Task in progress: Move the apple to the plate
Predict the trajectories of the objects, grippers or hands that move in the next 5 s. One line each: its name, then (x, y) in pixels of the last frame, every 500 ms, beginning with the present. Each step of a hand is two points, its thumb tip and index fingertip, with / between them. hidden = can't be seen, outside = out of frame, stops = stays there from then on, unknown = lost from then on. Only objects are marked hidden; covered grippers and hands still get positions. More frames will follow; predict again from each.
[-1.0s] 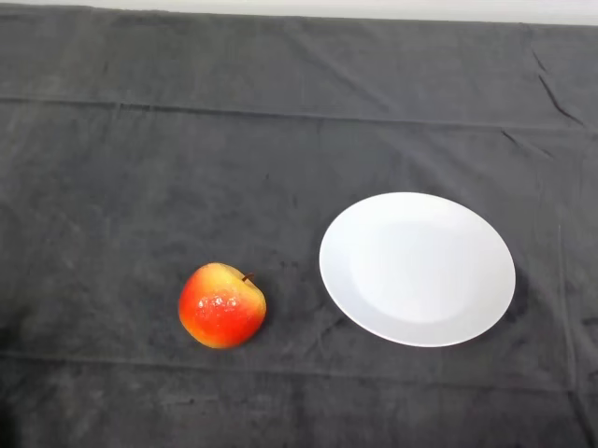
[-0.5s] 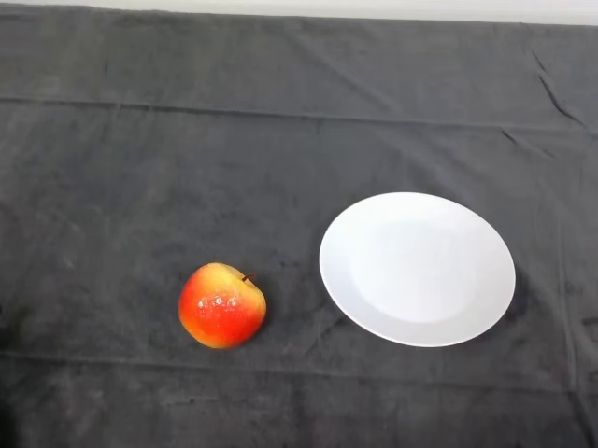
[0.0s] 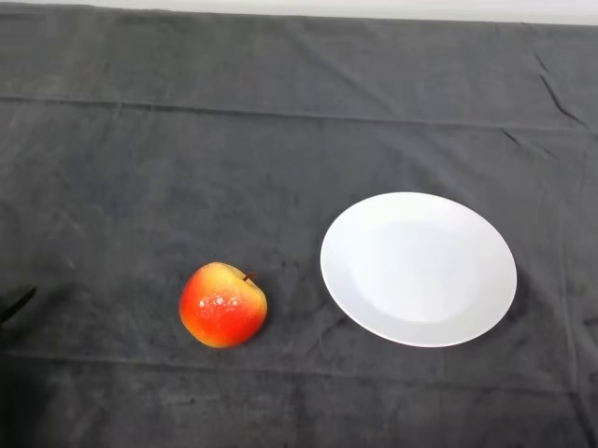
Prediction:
red and yellow apple: (222, 305) (222, 305) (222, 305) (222, 305) (223, 301) (233, 293) (233, 245) (273, 217) (344, 224) (387, 248) (401, 253)
black robot hand: (36, 287)/(0, 177) (83, 224)/(0, 84) (206, 259)/(28, 77) (272, 299)/(156, 101) (296, 348)/(209, 161) (286, 326)/(267, 235) (281, 280)/(276, 216) (317, 249)/(314, 182) (384, 263)/(392, 196) (423, 292)/(439, 226) (435, 297)/(455, 233)

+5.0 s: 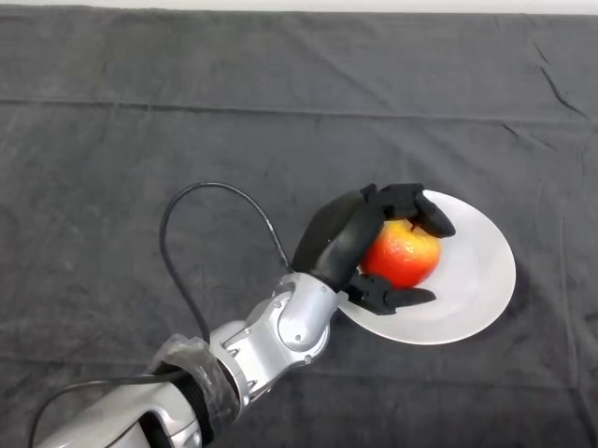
red and yellow apple: (401, 253) (387, 248) stops
black robot hand: (435, 297)/(455, 233) (435, 309)/(443, 160) (397, 278)/(363, 81) (341, 199)/(235, 0) (177, 201)/(0, 33) (73, 182)/(0, 56) (22, 171)/(0, 51) (29, 175)/(0, 54) (34, 177)/(0, 56) (30, 178)/(0, 57) (43, 182)/(0, 60)

